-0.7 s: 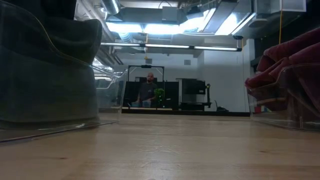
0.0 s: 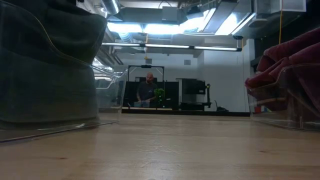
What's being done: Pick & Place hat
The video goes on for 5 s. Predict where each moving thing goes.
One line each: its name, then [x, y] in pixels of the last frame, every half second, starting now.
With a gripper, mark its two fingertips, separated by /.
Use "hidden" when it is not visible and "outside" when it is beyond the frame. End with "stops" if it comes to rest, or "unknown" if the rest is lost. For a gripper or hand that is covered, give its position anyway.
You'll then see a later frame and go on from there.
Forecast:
robot's left gripper: [74, 12]/[81, 4] outside outside outside outside [88, 8]/outside [86, 23]/[86, 16] [91, 48]/[91, 43] [91, 53]/[90, 49] stops

